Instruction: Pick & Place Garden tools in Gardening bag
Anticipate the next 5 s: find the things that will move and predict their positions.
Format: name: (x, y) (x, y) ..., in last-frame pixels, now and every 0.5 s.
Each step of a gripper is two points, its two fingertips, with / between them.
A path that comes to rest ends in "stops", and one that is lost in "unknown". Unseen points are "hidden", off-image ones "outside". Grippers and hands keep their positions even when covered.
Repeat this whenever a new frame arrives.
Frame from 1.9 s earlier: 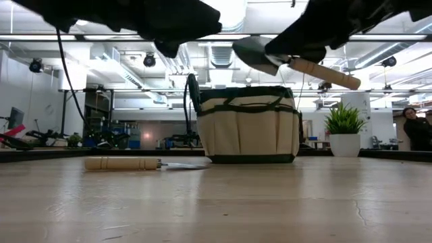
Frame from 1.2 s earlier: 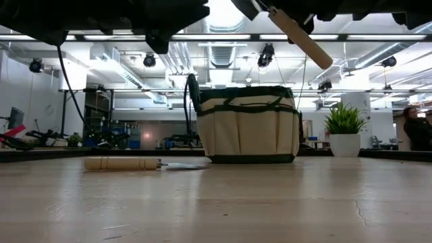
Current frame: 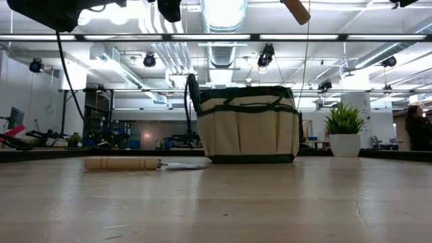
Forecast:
wide trowel with wooden handle: (292, 5) (293, 5) (289, 5) (284, 5) (274, 9) (263, 24) (257, 49) (253, 56) (255, 57) (256, 56) (254, 51)
robot's left gripper: outside outside outside outside outside (245, 7)/(245, 7) (243, 18)/(243, 18) (240, 25)/(240, 25) (241, 24)/(241, 24) (231, 34)/(232, 33) (227, 29)/(230, 27)
robot's right gripper: outside outside outside outside outside outside/(266, 9) outside outside/(241, 6) (246, 13)/(246, 13) (247, 17)/(247, 17) (250, 16)/(250, 16)

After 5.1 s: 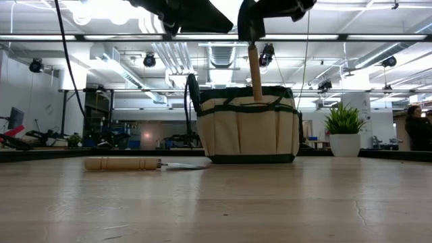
wide trowel with wooden handle: (253, 50) (255, 73) (256, 96) (259, 111) stops
narrow trowel with wooden handle: (146, 164) (146, 164) (146, 164) (146, 164) (146, 164) (146, 164) (146, 164) (146, 164) (156, 155) (178, 131) hidden
robot's left gripper: (227, 29)/(230, 27) (227, 28)/(230, 26) (227, 30)/(229, 28) (226, 32)/(229, 30) (219, 49)/(221, 47) (180, 104)/(182, 105) (145, 146)/(144, 147) (138, 161)/(136, 162) (145, 163)/(144, 163) (177, 129)/(175, 127) outside
robot's right gripper: (249, 15)/(249, 15) (247, 32)/(247, 32) (251, 61)/(251, 61) (254, 84)/(254, 84) (253, 74)/(255, 75) (251, 36)/(256, 45) (257, 16)/(260, 27) (257, 16)/(260, 27) (258, 9)/(259, 22) outside/(261, 7) outside

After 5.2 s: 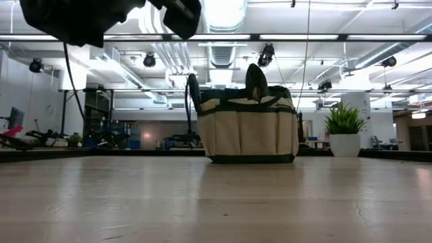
narrow trowel with wooden handle: hidden hidden hidden (170, 3) (221, 15) (268, 28) (294, 46) (296, 60) (291, 62) (286, 61) (282, 61)
robot's right gripper: outside outside outside outside outside outside (305, 15)/(305, 15) (300, 31)/(300, 31) (291, 32)/(291, 32) (284, 37)/(284, 37) (283, 35)/(283, 35)

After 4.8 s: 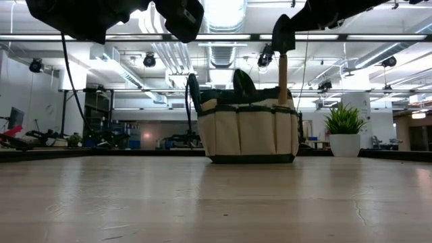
narrow trowel with wooden handle: (283, 61) (277, 56) (268, 47) (261, 53) (262, 86) (262, 103) stops
robot's left gripper: outside outside outside outside outside outside outside (195, 7)/(195, 6) (144, 12)/(143, 12) (121, 32)/(120, 32) (108, 48)/(107, 48)
robot's right gripper: (281, 29)/(281, 29) (287, 45)/(287, 45) (273, 11)/(273, 11) (261, 18)/(261, 18) (259, 55)/(259, 55) (255, 75)/(255, 75) (254, 52)/(259, 55) (278, 18)/(278, 18) (312, 30)/(312, 30) (335, 24)/(335, 24) (336, 44)/(336, 44)

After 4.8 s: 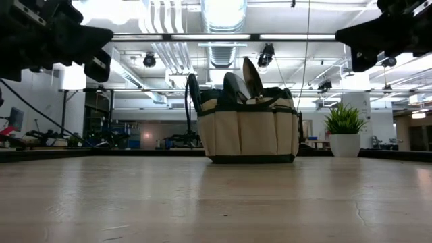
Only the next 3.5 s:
robot's left gripper: (112, 31)/(111, 30) (103, 35)/(102, 35) (104, 50)/(104, 50) stops
robot's right gripper: (336, 36)/(336, 36) (339, 50)/(339, 50) (337, 61)/(337, 61) (335, 64)/(335, 64) stops

